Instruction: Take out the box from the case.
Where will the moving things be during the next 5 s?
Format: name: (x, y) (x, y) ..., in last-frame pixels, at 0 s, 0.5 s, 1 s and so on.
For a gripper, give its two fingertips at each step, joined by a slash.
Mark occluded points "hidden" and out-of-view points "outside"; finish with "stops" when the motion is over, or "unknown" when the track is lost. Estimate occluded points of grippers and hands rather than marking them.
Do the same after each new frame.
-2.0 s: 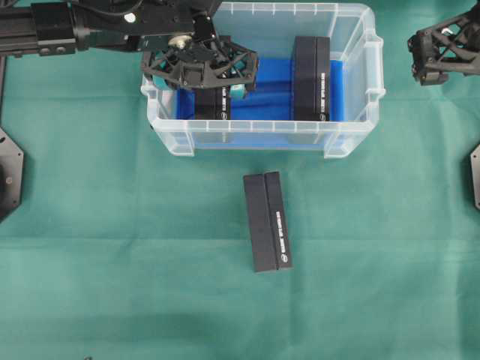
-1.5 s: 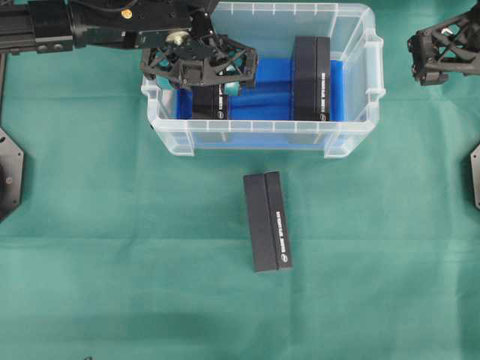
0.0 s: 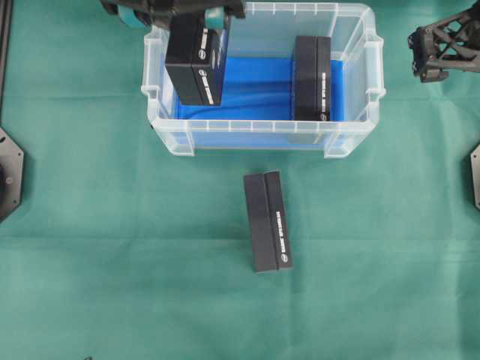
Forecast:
black box with white lettering: (197, 51) (195, 48) (193, 44) (191, 41) (191, 40) (191, 44) (191, 85) (184, 168) (174, 208) (167, 213) (168, 215)
robot's left gripper: (179, 20)/(218, 22) (169, 3)/(212, 4) (168, 3)/(211, 4) (168, 2)/(210, 3) (168, 2)/(210, 3) (167, 1)/(210, 2) (173, 51)/(216, 55) (163, 146)/(207, 150) (143, 210)/(188, 212) (142, 201)/(186, 204) (146, 206)/(183, 206)

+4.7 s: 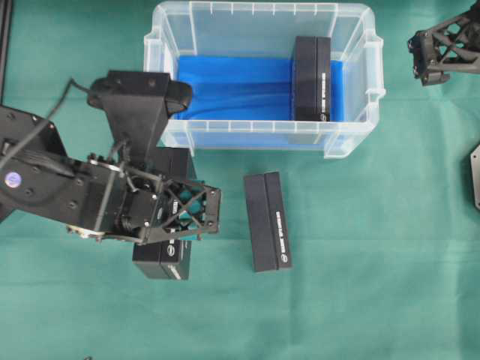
black box with white lettering: (165, 214) (169, 216) (174, 218) (176, 222) stops
robot's left gripper: (142, 204)/(184, 207) (150, 210)/(185, 211) (158, 218)/(191, 220) (153, 221)/(194, 222) (149, 225)/(202, 226) (148, 223)/(203, 223) (125, 207)/(188, 205) (104, 201)/(168, 202) (20, 205)/(82, 207) (23, 172)/(85, 173) (24, 92)/(86, 91)

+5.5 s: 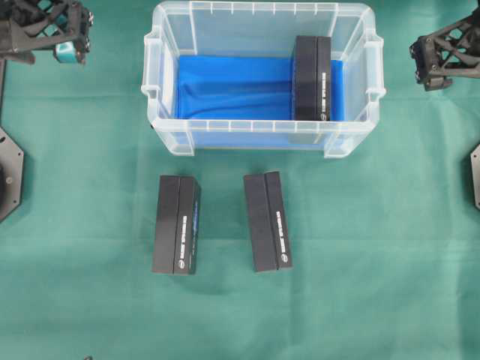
robot's left gripper: (27, 51)/(87, 52) (31, 52)/(91, 52) (32, 53)/(91, 53) (33, 54)/(92, 54) (39, 52)/(97, 52) (39, 52)/(97, 53) stops
robot's right gripper: (419, 70)/(477, 68) (420, 70)/(477, 68) (419, 69)/(476, 68) (355, 60)/(411, 58) (292, 66)/(346, 66) (291, 63)/(346, 65) (292, 63)/(347, 65) (291, 64)/(346, 66) (290, 65)/(345, 66) (292, 67)/(345, 68) (289, 70)/(340, 72)

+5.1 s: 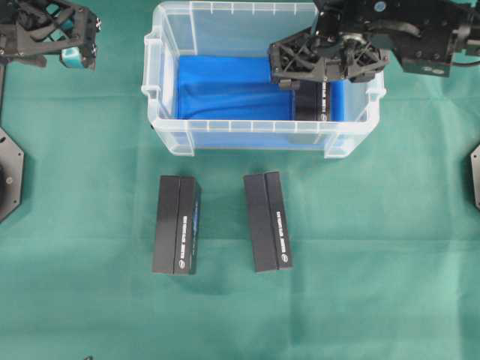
black box with white lettering: (311, 80) (312, 80) (313, 80) (316, 76) (318, 73) (322, 67) (331, 59) (340, 51) (346, 46) stops
robot's right gripper: (289, 73)/(339, 74) (286, 80)/(335, 80) (292, 78)/(328, 80) (291, 78)/(327, 80) (292, 73)/(329, 75) (305, 44)/(347, 46) (317, 19)/(363, 21) (324, 18)/(371, 19) stops

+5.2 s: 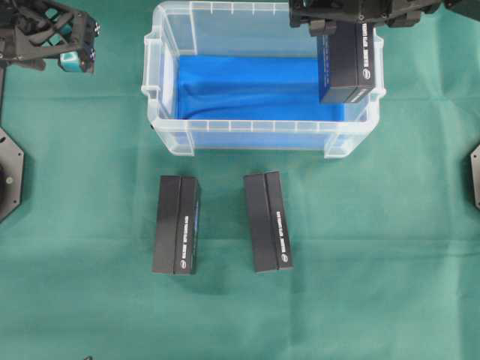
black box with white lettering: (346, 46) (345, 86) (348, 153) (348, 200) (343, 219) (338, 233) (335, 233) stops
robot's right gripper: (324, 17)/(371, 18) (317, 56)/(365, 55) (321, 140)/(371, 140) (331, 181)/(382, 181) (326, 201)/(371, 201) (324, 219)/(364, 220) (321, 221)/(359, 222) (316, 220)/(367, 221) (314, 217)/(367, 219) (317, 200)/(373, 203) (324, 188)/(385, 190)

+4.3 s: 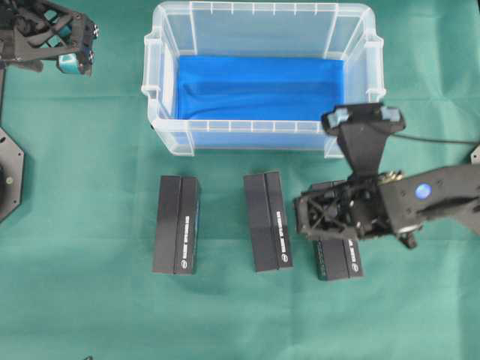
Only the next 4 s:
robot's right gripper: (316, 209)/(369, 211) (324, 190)/(384, 192) (331, 188)/(392, 190) (395, 187)/(460, 189) (419, 175)/outside (426, 109)/outside (432, 55)/outside stops

